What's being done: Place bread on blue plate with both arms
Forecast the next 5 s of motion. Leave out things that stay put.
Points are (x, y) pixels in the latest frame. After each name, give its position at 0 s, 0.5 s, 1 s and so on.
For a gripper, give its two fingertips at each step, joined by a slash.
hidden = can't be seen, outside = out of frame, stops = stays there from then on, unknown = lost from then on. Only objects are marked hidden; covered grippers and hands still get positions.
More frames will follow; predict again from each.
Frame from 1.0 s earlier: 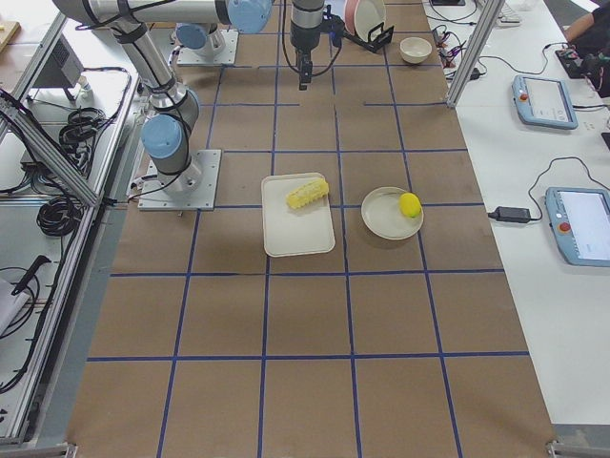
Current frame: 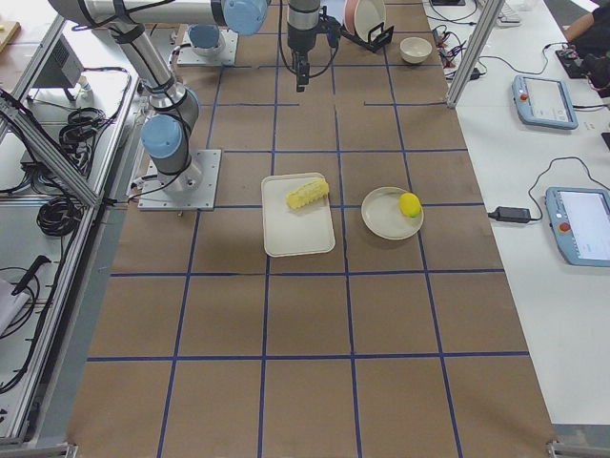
yellow ridged bread: (308, 194) (308, 194) (308, 194) (308, 194) (307, 193) (305, 181) (304, 155) (302, 129) (300, 117) stops
blue plate: (331, 10) (331, 10) (331, 10) (331, 10) (331, 10) (331, 10) hidden hidden hidden (327, 26) (335, 58)
left gripper: (299, 93)/(301, 86) (308, 140)/(307, 132) (316, 190)/(312, 181) (320, 198)/(315, 187) (319, 200)/(314, 188) (315, 186)/(312, 177) (312, 160)/(310, 151) (308, 133)/(308, 126) (306, 120)/(306, 113) stops
right gripper: outside outside outside outside outside outside outside outside outside (324, 12)/(328, 11) (332, 43)/(334, 40)

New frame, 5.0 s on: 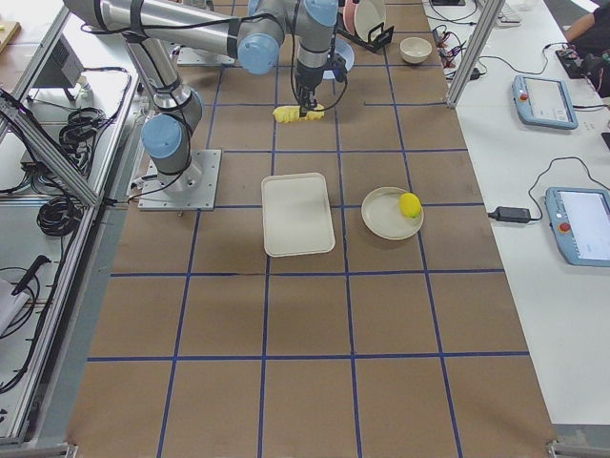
yellow ridged bread: (298, 114) (299, 113) (300, 112) (305, 97) (322, 99) (333, 102) (334, 102) (335, 102) (337, 104) (338, 106) (339, 109)
blue plate: (335, 58) (334, 81) (333, 103) stops
left gripper: (304, 116)/(304, 110) (305, 115)/(305, 109) (306, 114)/(306, 108) (310, 99)/(310, 93) (327, 102)/(326, 95) (339, 105)/(337, 98) stops
right gripper: (332, 43)/(334, 40) (334, 65)/(335, 61) (335, 87)/(336, 82) (340, 69)/(341, 64) (331, 49)/(334, 45) (324, 37)/(330, 34) stops

